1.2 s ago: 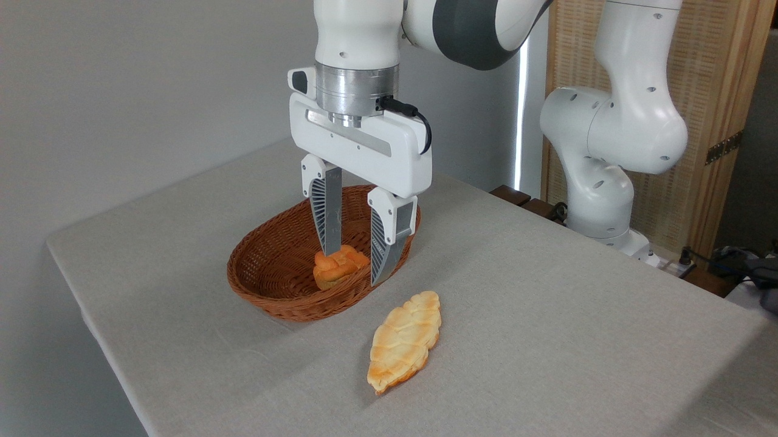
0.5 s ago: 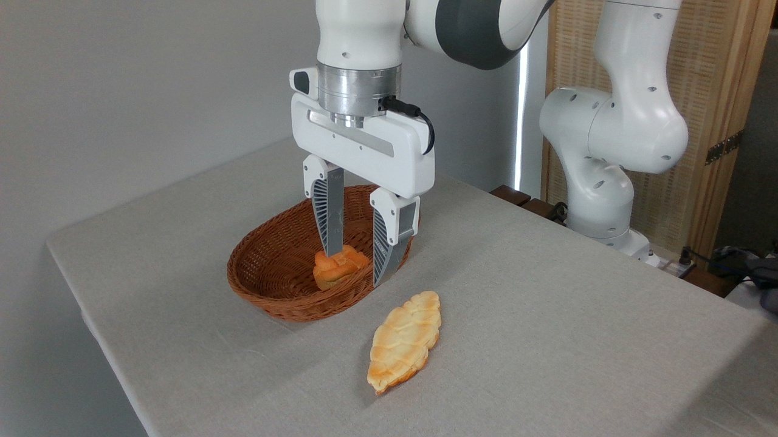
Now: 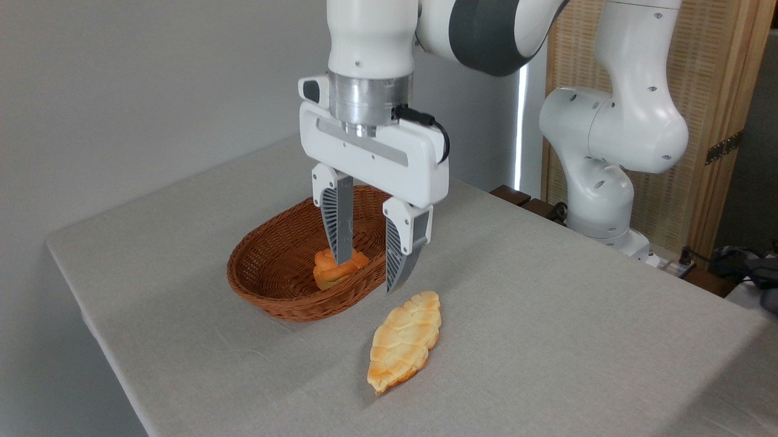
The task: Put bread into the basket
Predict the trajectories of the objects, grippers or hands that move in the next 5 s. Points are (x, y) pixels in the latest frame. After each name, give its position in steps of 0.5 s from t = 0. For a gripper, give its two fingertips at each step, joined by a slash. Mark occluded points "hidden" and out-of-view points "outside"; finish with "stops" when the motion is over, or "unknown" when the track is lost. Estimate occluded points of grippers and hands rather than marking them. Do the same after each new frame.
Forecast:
long pale croissant bread: (405, 341) (404, 343) (404, 344) (403, 345) (402, 346) (401, 346) (389, 344) (353, 319) (303, 271) (302, 244) (293, 246)
robot gripper: (342, 263)/(391, 293) (355, 291)/(405, 320) (368, 319)/(419, 347) (376, 336)/(427, 363) (379, 334)/(423, 361) (382, 333)/(418, 358) (373, 330)/(404, 354) (338, 304)/(367, 330) (291, 255)/(314, 282) (290, 230)/(310, 253) (291, 227)/(319, 252)

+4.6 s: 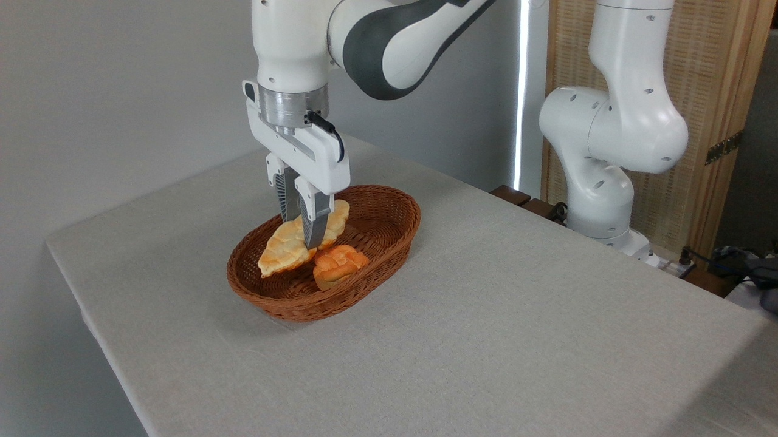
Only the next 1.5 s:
long pale croissant bread: (303, 239) (291, 247) (279, 249) (277, 249)
robot gripper: (291, 226)/(311, 249) (291, 227)/(321, 253) (295, 243)/(333, 270) (310, 267)/(354, 296)

